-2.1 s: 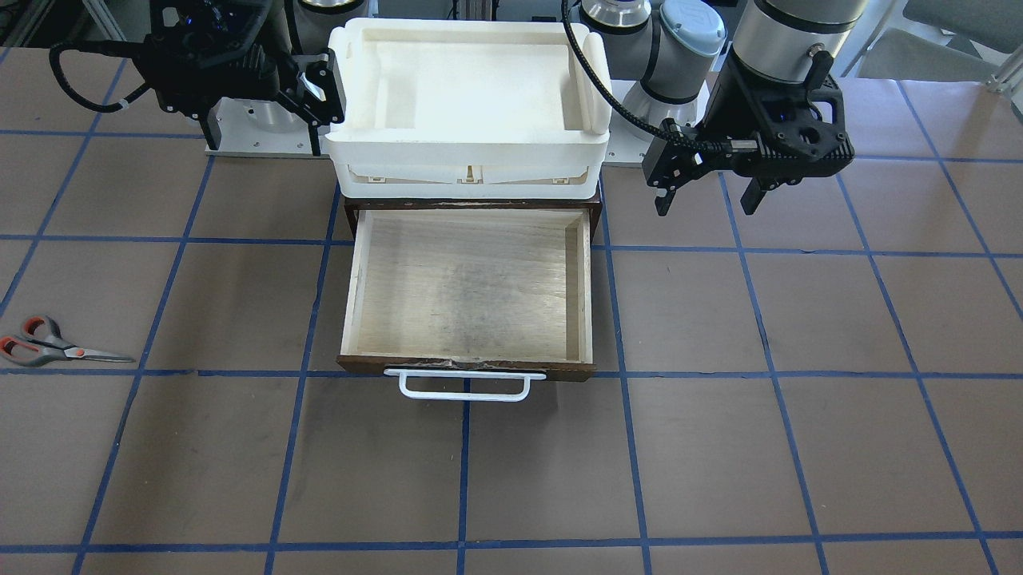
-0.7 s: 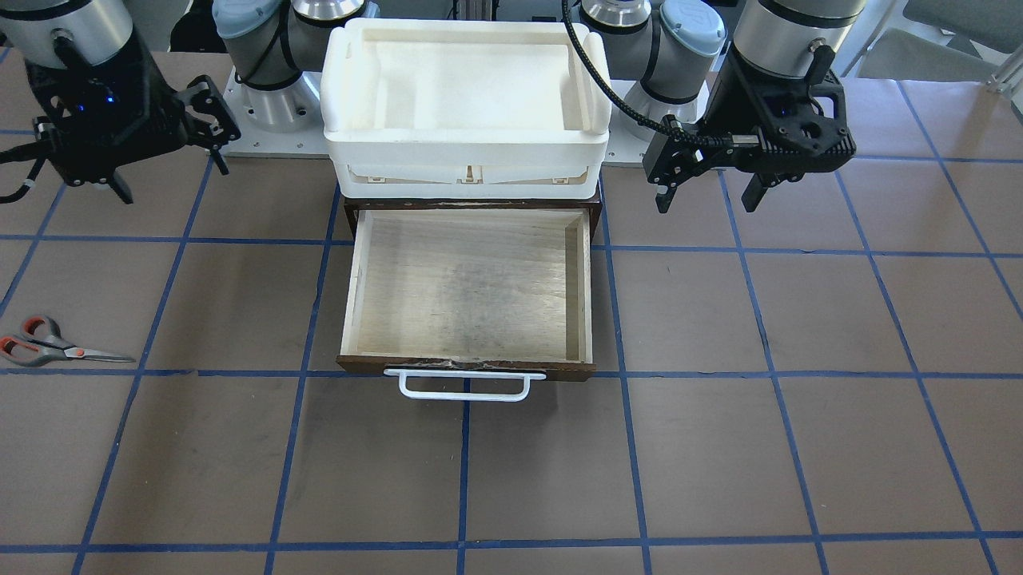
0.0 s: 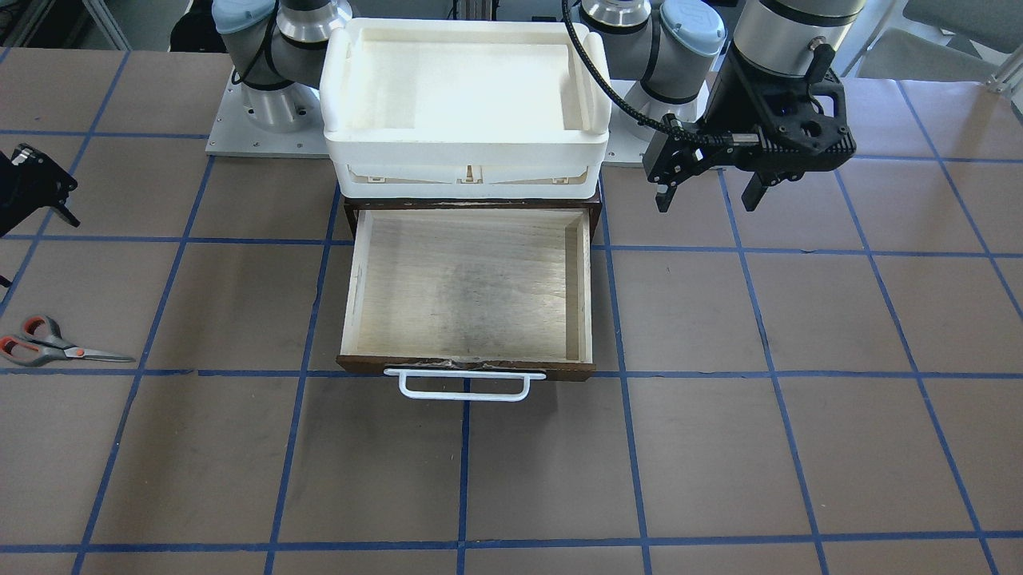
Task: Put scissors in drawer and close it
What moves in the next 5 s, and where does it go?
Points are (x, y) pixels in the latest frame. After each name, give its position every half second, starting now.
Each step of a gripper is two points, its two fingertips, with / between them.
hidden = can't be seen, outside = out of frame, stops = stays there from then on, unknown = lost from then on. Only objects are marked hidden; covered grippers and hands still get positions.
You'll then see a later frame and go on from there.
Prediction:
robot's right gripper: (74, 222)/(10, 276) (60, 259)/(26, 318) (51, 293)/(25, 349) (51, 303)/(22, 355) (63, 309)/(34, 360) (69, 314)/(40, 365) (70, 319)/(42, 371) (76, 323)/(50, 372) (78, 328)/(56, 370) (77, 338)/(63, 363) (69, 341)/(58, 361)

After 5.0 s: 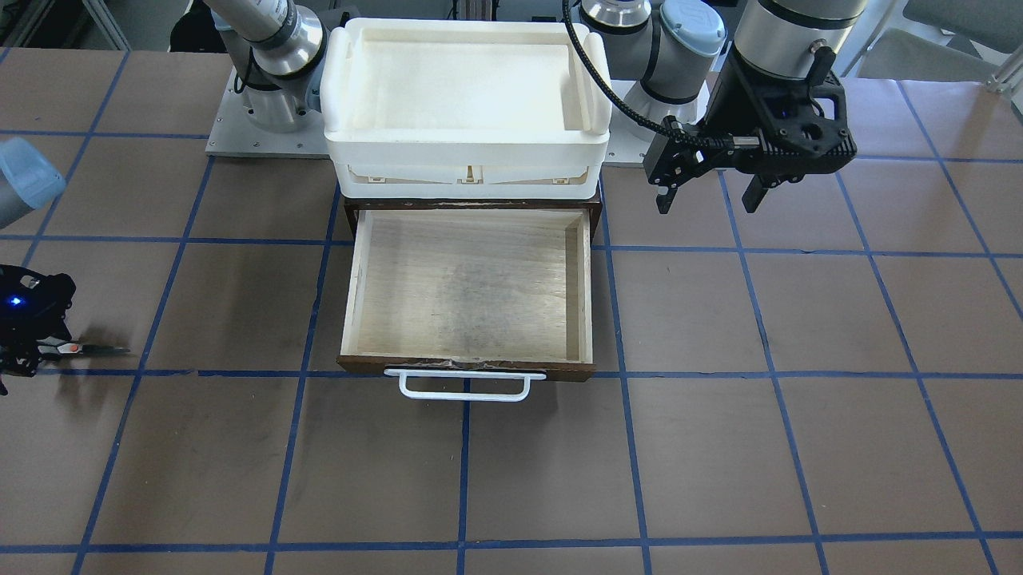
orange-and-grey-handled scissors: (56, 343) (24, 349) (83, 337) (199, 314) (305, 295) (406, 277) (461, 271) (461, 279) (462, 287) stops
robot's left gripper: (747, 206)/(666, 209) (746, 207)/(665, 209) (744, 210)/(664, 212) (745, 208)/(664, 211) (745, 208)/(665, 210) (745, 207)/(665, 210) (746, 207)/(665, 210) (746, 207)/(665, 209) (751, 207)/(669, 210) (742, 198)/(659, 197) (716, 216)/(634, 207)
robot's right gripper: (70, 341)/(59, 361) (31, 344)/(18, 366) (41, 335)/(28, 359) (188, 306)/(174, 331) (341, 278)/(332, 301) (441, 257)/(439, 279) (465, 269)/(466, 290) (465, 277)/(465, 298) (465, 281)/(465, 302) (469, 276)/(467, 314) (437, 259)/(424, 318)

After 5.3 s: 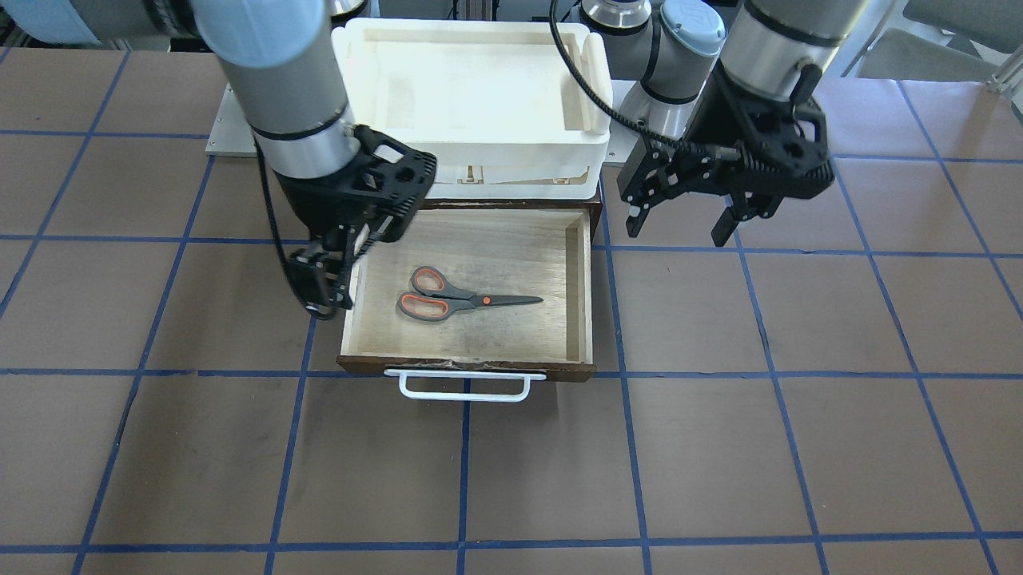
orange-and-grey-handled scissors: (464, 297) (464, 297) (464, 297) (464, 297) (464, 297) (464, 297) (464, 297) (464, 297) (464, 290) (464, 280) (464, 262)
wooden drawer with white handle: (467, 295) (467, 295) (467, 295) (467, 295) (467, 295) (467, 295) (467, 295) (467, 295) (467, 289) (467, 281) (468, 268)
robot's left gripper: (715, 245)/(635, 238) (689, 334)/(608, 331) (620, 431)/(534, 424) (563, 493)/(482, 488) (533, 493)/(461, 493) (500, 462)/(435, 463) (479, 431)/(418, 432) (480, 417)/(420, 417) (485, 404)/(425, 403) (484, 389)/(424, 388) (478, 369)/(416, 368)
robot's right gripper: (378, 241)/(343, 301) (258, 205)/(173, 247) (252, 184)/(158, 202) (257, 161)/(166, 165) (263, 192)/(176, 190) (264, 200)/(178, 199) stops

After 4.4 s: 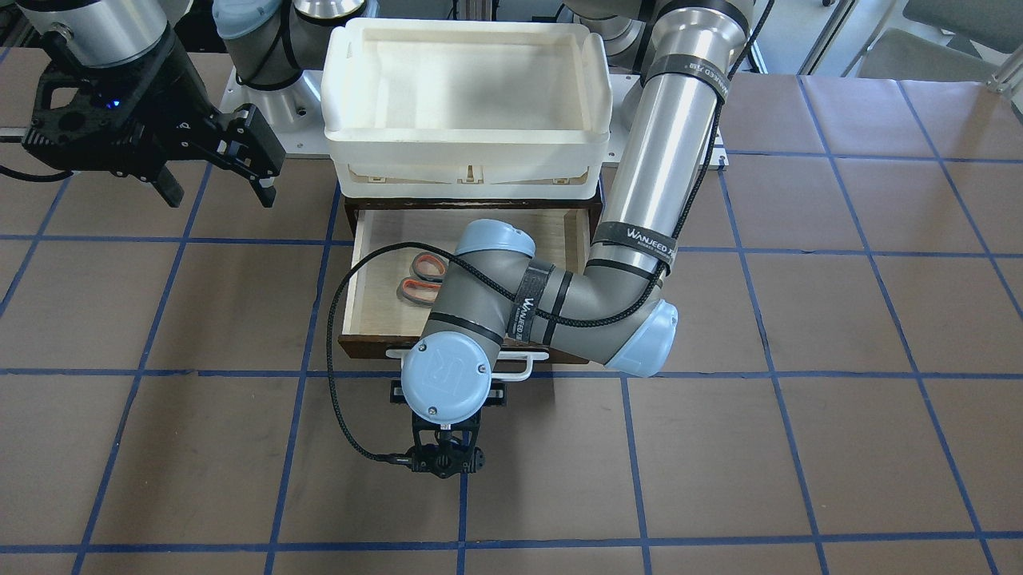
orange-and-grey-handled scissors: (464, 283) (464, 264) (465, 246) (465, 228) hidden hidden hidden hidden hidden hidden hidden
wooden drawer with white handle: (467, 283) (468, 270) (469, 258) (470, 245) (471, 239) (472, 233) stops
robot's left gripper: (485, 392)/(424, 391) (478, 372)/(416, 371) (483, 349)/(421, 347) (485, 325)/(424, 322) (494, 282)/(435, 279) (501, 253)/(444, 249) (507, 301)/(443, 297) (562, 306)/(488, 308) (608, 189)/(527, 194) (684, 162)/(609, 170) (723, 161)/(654, 165)

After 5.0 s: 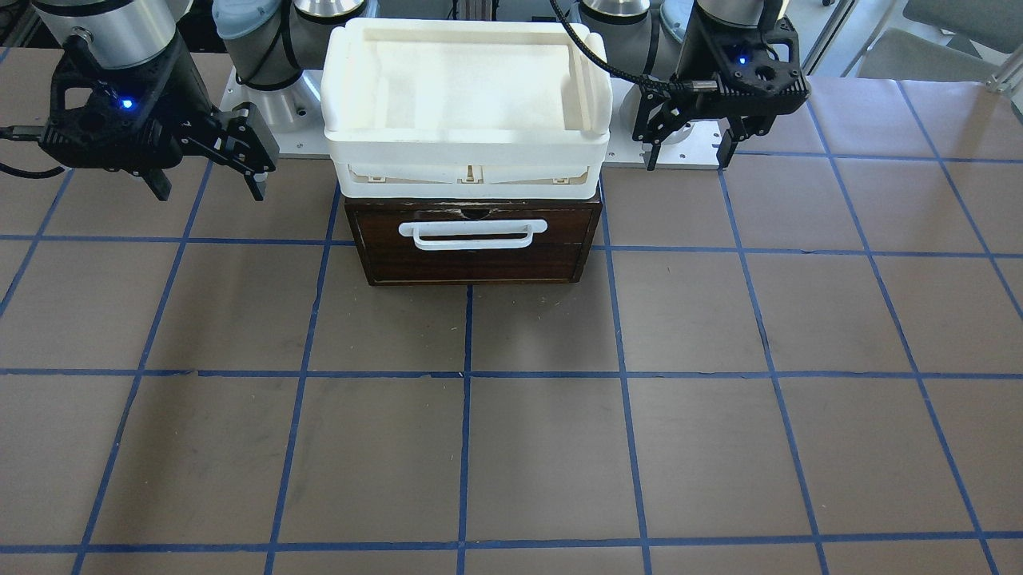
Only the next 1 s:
robot's left gripper: (722, 160)/(654, 165) (743, 180)/(661, 183) (728, 192)/(646, 189)

